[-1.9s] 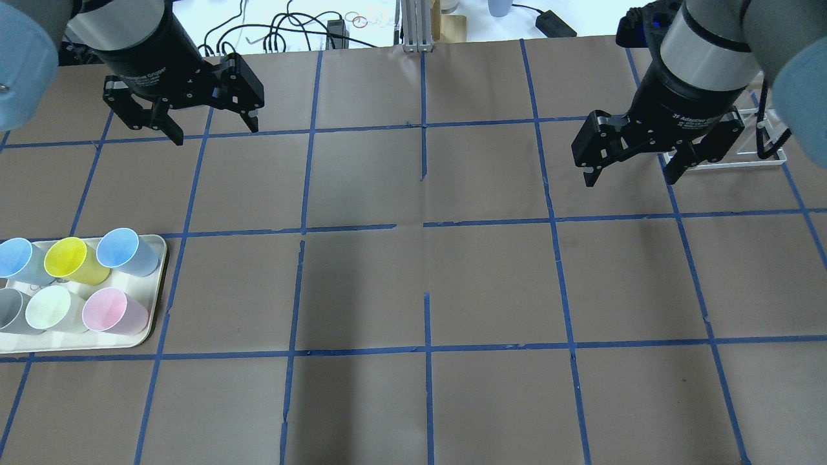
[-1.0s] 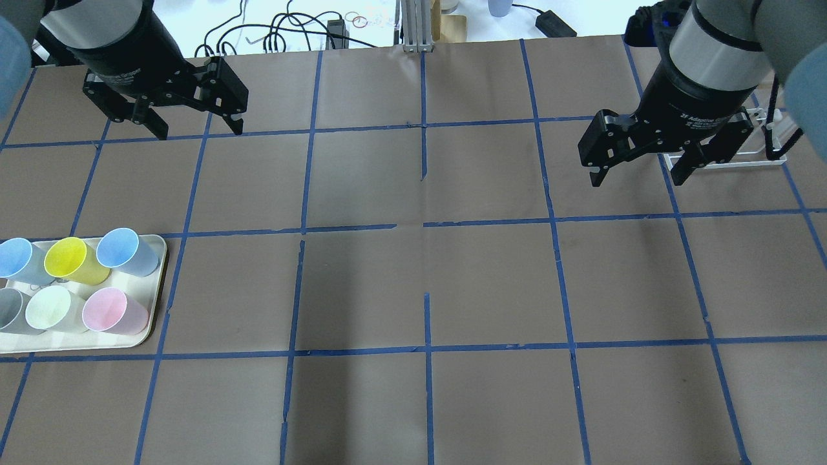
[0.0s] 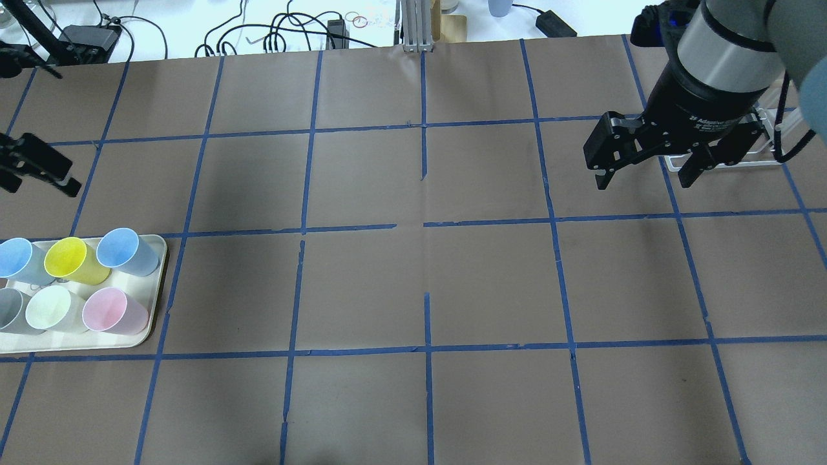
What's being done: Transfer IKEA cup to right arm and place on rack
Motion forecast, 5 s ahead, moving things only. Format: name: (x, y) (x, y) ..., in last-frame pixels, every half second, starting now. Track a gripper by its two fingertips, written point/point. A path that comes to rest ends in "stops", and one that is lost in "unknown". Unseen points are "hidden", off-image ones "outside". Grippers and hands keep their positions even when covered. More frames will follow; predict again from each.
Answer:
light grey plastic cup: (14, 311) (14, 311) (14, 311) (14, 311) (14, 311) (13, 311) (12, 310) hidden hidden (104, 177) (210, 118)
robot's left gripper: (19, 187)/(75, 191) outside outside outside outside/(3, 310) outside outside outside outside (91, 178)/(92, 177) (212, 121)/(211, 119)
robot's right gripper: (603, 182)/(679, 181) (603, 187)/(681, 185) (604, 186)/(681, 184) (601, 186)/(678, 186) (597, 188)/(673, 188) (547, 175)/(615, 186) (486, 111)/(537, 152) (445, 27)/(467, 102) (457, 22)/(463, 101) (454, 34)/(459, 113) (457, 3)/(451, 87)

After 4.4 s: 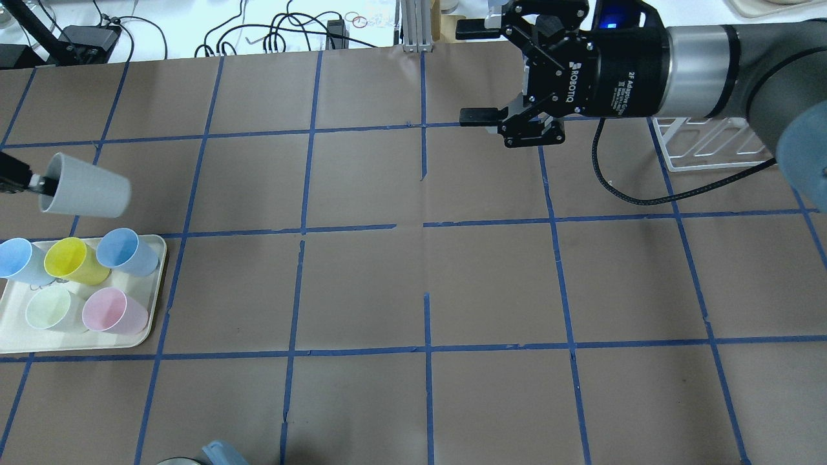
light grey plastic cup: (85, 187) (192, 128) (275, 86) (315, 77) (356, 68) (384, 62) (386, 64) (386, 65) (383, 65) (421, 63) (473, 60)
robot's left gripper: (63, 192)/(64, 192) (197, 126)/(197, 125) (263, 108)/(263, 106) (314, 95)/(314, 93) (353, 88)/(353, 86) (366, 94)/(366, 91) (367, 94)/(367, 91) (367, 95)/(367, 93) (367, 96)/(367, 93) (359, 118)/(358, 66) (349, 122)/(349, 54)
robot's right gripper: (455, 33)/(459, 113) (458, 4)/(453, 88) (452, 13)/(447, 91) (451, 18)/(446, 90) (442, 18)/(437, 91) (432, 13)/(426, 90) (417, 12)/(411, 92) (410, 17)/(405, 94) (402, 29)/(399, 86) (413, 20)/(410, 78) outside/(469, 49)

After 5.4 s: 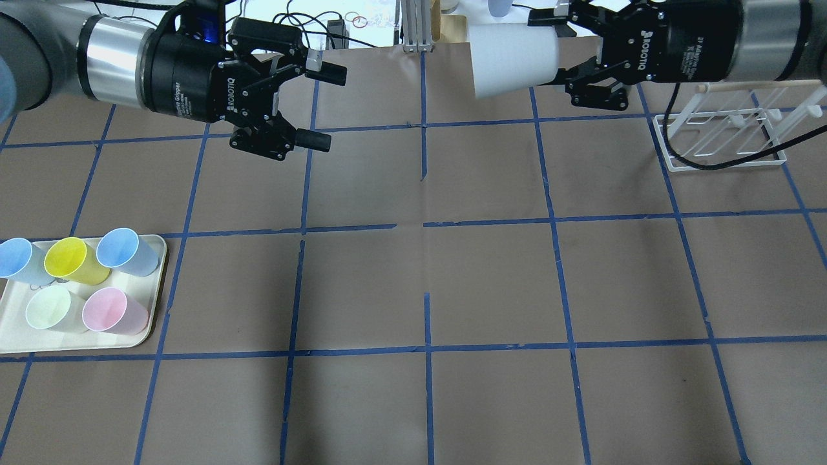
light grey plastic cup: (513, 58) (601, 104) (687, 145) (741, 127) (750, 110) (762, 109) (754, 107) (748, 110) (741, 118) (737, 124) (733, 130)
robot's left gripper: (334, 142)/(348, 80) (295, 180)/(334, 135) (215, 193)/(272, 169) (197, 165)/(259, 146) (196, 158)/(261, 141) (197, 144)/(261, 128) (199, 140)/(263, 128) (197, 144)/(261, 139) stops
robot's right gripper: (526, 21)/(527, 73) (588, 89)/(616, 120) (675, 117)/(718, 123) (726, 105)/(774, 97) (734, 90)/(779, 80) (751, 91)/(793, 83) (744, 89)/(784, 80) (739, 92)/(777, 84) (732, 98)/(770, 91) (726, 106)/(762, 99) (724, 115)/(759, 109)

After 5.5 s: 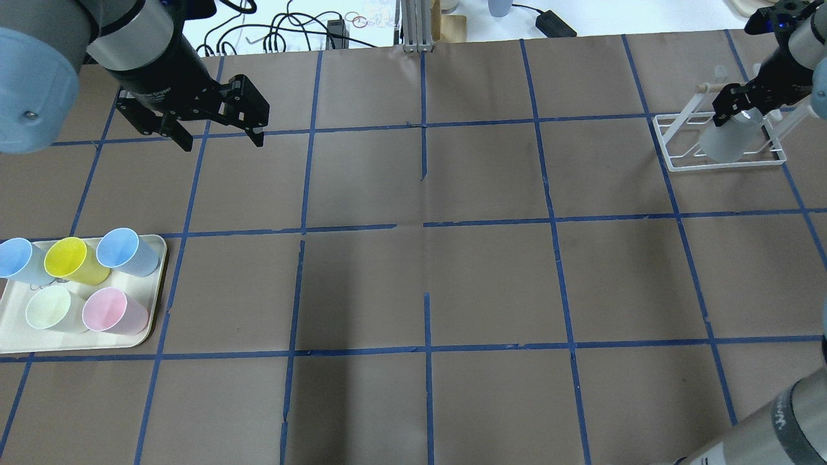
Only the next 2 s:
robot's right gripper: (722, 118)/(757, 113) (719, 116)/(769, 108) (732, 109)/(788, 103) (702, 118)/(766, 117) (608, 142)/(678, 144)

